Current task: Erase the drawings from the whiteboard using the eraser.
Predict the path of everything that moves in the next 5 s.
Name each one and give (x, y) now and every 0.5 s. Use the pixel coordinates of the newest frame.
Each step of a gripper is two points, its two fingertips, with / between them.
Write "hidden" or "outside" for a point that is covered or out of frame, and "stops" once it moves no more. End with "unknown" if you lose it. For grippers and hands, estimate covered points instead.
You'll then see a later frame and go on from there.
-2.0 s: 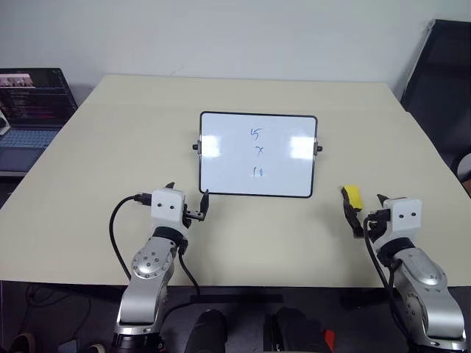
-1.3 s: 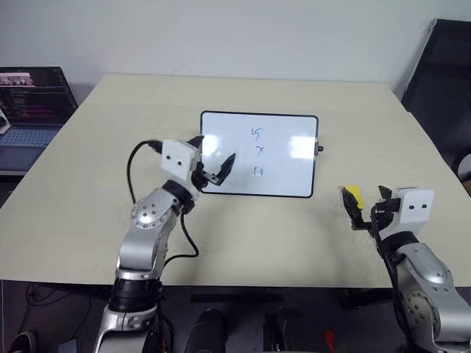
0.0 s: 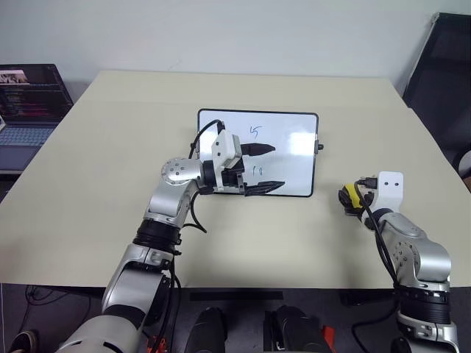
yellow eraser: (353, 197) (357, 196) (346, 180) (294, 139) (268, 130) (257, 124) (262, 137) (266, 127) (271, 143) (281, 161) (292, 179)
left gripper: (276, 149)/(286, 183) (264, 150)/(277, 181) (245, 152)/(263, 178) (217, 143)/(243, 162) (210, 141)/(237, 156) (208, 141)/(233, 158) (204, 139)/(230, 157) (206, 139)/(233, 158) (202, 143)/(228, 163) (195, 149)/(220, 168) (187, 155)/(212, 174)
right gripper: (339, 190)/(369, 188) (345, 188)/(365, 186) (334, 173)/(349, 171) (280, 137)/(297, 133) (256, 130)/(272, 125) (246, 125)/(261, 119) (251, 138)/(266, 131) (256, 129)/(269, 122) (260, 143)/(274, 137) (268, 159)/(284, 154) (276, 175)/(294, 172)

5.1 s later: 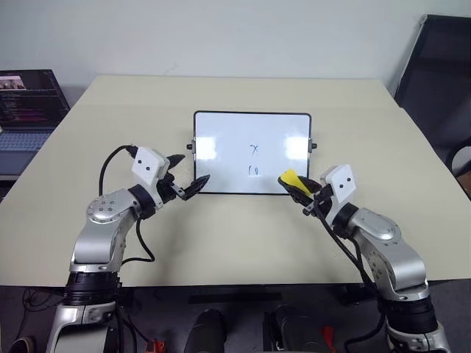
yellow eraser: (294, 183) (273, 151) (257, 143) (260, 152) (262, 154) (265, 149) (288, 189) (268, 172) (256, 163) (262, 174) (267, 178)
left gripper: (185, 156)/(210, 175) (196, 151)/(218, 171) (205, 151)/(227, 173) (207, 154)/(228, 176) (206, 157)/(227, 179) (203, 161)/(225, 182) (193, 165)/(216, 184) (191, 169)/(213, 188) (198, 171)/(220, 192) (203, 172)/(224, 194) (207, 173)/(227, 195)
right gripper: (278, 179)/(296, 175) (259, 150)/(276, 145) (246, 144)/(261, 137) (249, 154)/(264, 146) (249, 155)/(265, 149) (249, 149)/(266, 143) (271, 188)/(288, 182) (254, 173)/(270, 165) (246, 166)/(260, 158) (252, 178)/(264, 169) (257, 182)/(270, 172)

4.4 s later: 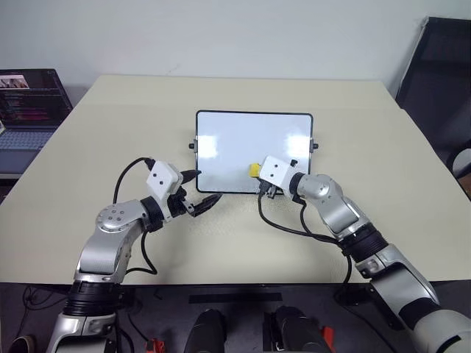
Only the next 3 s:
yellow eraser: (261, 172) (267, 180) (267, 167) (312, 178) (350, 188) (348, 191) hidden
left gripper: (202, 171)/(223, 193) (206, 173)/(227, 195) (208, 172)/(229, 195) (255, 174)/(266, 204) (292, 178)/(295, 213) (282, 176)/(287, 210) (211, 167)/(235, 185)
right gripper: (250, 176)/(263, 167) (258, 185)/(269, 175) (257, 170)/(271, 161) (302, 176)/(317, 171) (340, 182)/(355, 180) (334, 183)/(360, 181) (313, 184)/(345, 176)

